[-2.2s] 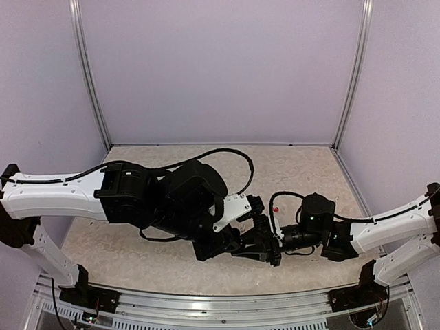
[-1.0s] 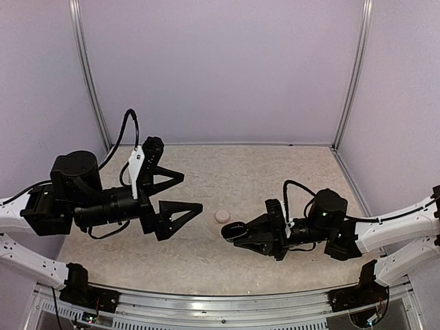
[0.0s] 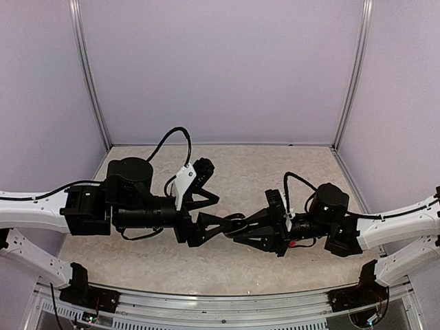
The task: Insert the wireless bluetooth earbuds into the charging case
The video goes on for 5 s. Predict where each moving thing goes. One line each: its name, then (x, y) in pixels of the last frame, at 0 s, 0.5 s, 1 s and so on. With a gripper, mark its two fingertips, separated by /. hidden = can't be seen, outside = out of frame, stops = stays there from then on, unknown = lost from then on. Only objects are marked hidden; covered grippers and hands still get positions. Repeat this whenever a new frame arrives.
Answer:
black charging case: (235, 225) (235, 225) (235, 224) (232, 222) (229, 221) stops
robot's left gripper: (218, 200)/(231, 224) (216, 195)/(228, 217) (216, 196)/(226, 221) (220, 200)/(227, 216) (213, 200)/(219, 212) (219, 207)/(224, 217) (222, 211)/(226, 218) (221, 210)/(222, 212) (209, 195)/(209, 196) (132, 147)/(132, 147) (62, 146)/(74, 137)

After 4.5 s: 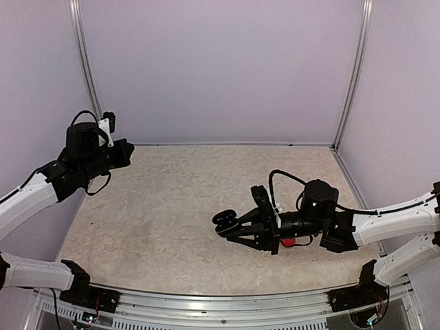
black charging case: (226, 223) (227, 223) (227, 223) (229, 223) (231, 226) (232, 227) (232, 218) (234, 187) (236, 164) (232, 166) (232, 175)
robot's left gripper: (132, 147)/(132, 147) (62, 146)/(74, 137) (80, 144)/(96, 136) (177, 158)/(186, 166) (217, 196)/(222, 208) (227, 203)/(231, 216) (218, 198)/(225, 224) (186, 172)/(209, 202) (165, 167)/(193, 182) (159, 169)/(186, 182) (158, 172)/(185, 183)
robot's right gripper: (227, 236)/(227, 229) (227, 236)/(227, 228) (227, 236)/(227, 228) (231, 236)/(230, 228) (232, 239)/(231, 231) (233, 238)/(231, 230) (233, 233)/(232, 225) (236, 186)/(238, 182) (234, 165)/(238, 164) (231, 173)/(234, 172) (232, 181)/(237, 181)

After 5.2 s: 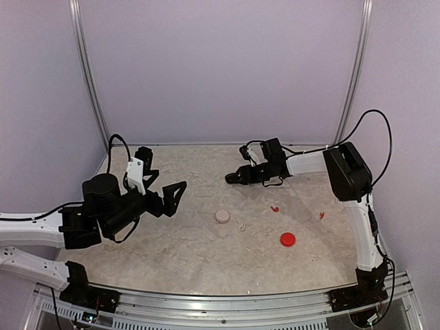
pink charging case: (222, 216) (222, 216) (222, 216) (222, 216) (222, 216) (222, 216) (222, 216) (220, 219) (231, 213) (233, 213) (234, 220)
robot's left gripper: (158, 172)/(185, 184) (159, 169)/(186, 177) (191, 191)/(213, 208) (203, 208)/(216, 224) (210, 209)/(218, 223) (216, 209)/(222, 223) (219, 211)/(223, 224) (222, 213)/(225, 224) (230, 203)/(235, 220) (233, 204)/(239, 224) (233, 213)/(236, 233)
robot's right gripper: (233, 179)/(242, 178) (246, 154)/(264, 148) (270, 160)/(285, 155) (280, 173)/(292, 164) (280, 184)/(288, 174) (280, 184)/(287, 173) (280, 185)/(287, 174) (280, 186)/(287, 175) (281, 186)/(286, 178) (272, 198)/(273, 188) (256, 213)/(253, 205)

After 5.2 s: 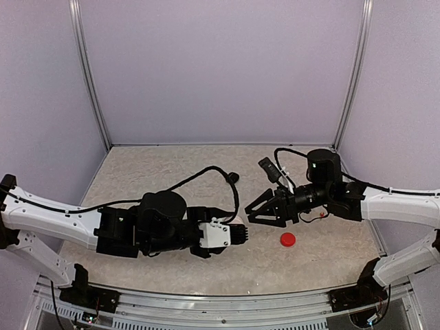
pink charging case: (234, 223) (236, 222) (232, 194) (235, 196) (236, 198) (236, 207) (234, 226) (232, 236) (229, 243) (230, 226) (232, 199)
robot's left gripper: (234, 216)/(235, 237) (234, 212)/(236, 233) (228, 186)/(238, 205) (232, 187)/(242, 206) (232, 188)/(243, 208) (220, 192)/(232, 232) (225, 215)/(224, 256) (231, 226)/(226, 261) (232, 238)/(228, 259) (226, 209)/(230, 231) (226, 182)/(239, 201)
robot's right gripper: (249, 219)/(246, 212) (240, 229)/(237, 221) (240, 205)/(240, 201) (239, 195)/(239, 191) (234, 200)/(235, 199) (237, 201)/(237, 199) (233, 232)/(232, 230) (229, 246)/(227, 244) (228, 250)/(226, 248) (235, 220)/(231, 214) (235, 186)/(233, 181)

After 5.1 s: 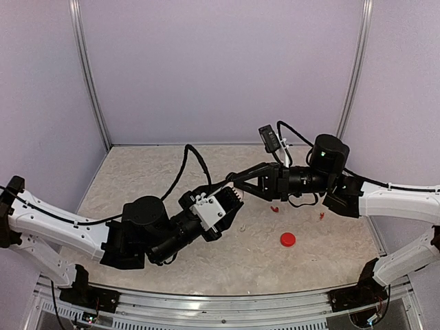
pink charging case: (232, 192) (230, 185) (229, 189) (227, 205) (225, 227) (222, 223) (221, 219) (219, 219) (216, 220) (212, 225) (207, 228)
robot's left gripper: (227, 184)/(241, 202) (224, 177)/(239, 194) (221, 177)/(243, 208) (213, 191)/(224, 235) (225, 217)/(224, 256) (210, 204)/(216, 238) (209, 212)/(212, 230) (216, 217)/(218, 232) (217, 219)/(218, 227) (209, 223)/(209, 232) (207, 227)/(207, 236)
robot's right gripper: (235, 183)/(233, 180) (234, 188)/(233, 186) (234, 192)/(233, 190) (235, 203)/(233, 201) (229, 232)/(227, 230) (228, 214)/(227, 210) (227, 220)/(227, 215) (224, 219)/(223, 214) (222, 221)/(222, 216) (220, 225)/(219, 214) (219, 221)/(219, 202)

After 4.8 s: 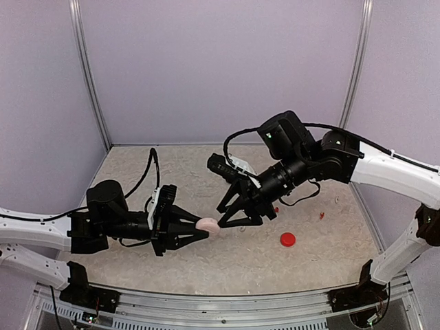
pink charging case: (208, 228) (207, 228) (207, 228) (207, 229) (205, 229) (201, 226) (199, 224) (198, 222) stops
robot's left gripper: (208, 225)/(207, 233) (207, 225)/(207, 234) (208, 226)/(208, 235) (209, 234)/(209, 243) (206, 233)/(206, 242) (199, 227)/(199, 236) (197, 224)/(197, 233) stops
robot's right gripper: (220, 223)/(220, 210) (216, 227)/(214, 201) (211, 229)/(212, 203) (217, 218)/(219, 193) (242, 198)/(248, 180) (305, 177)/(317, 176) (329, 187)/(340, 187) (335, 188)/(344, 188) (336, 194)/(343, 194) (337, 194)/(342, 195) (337, 196)/(339, 196)

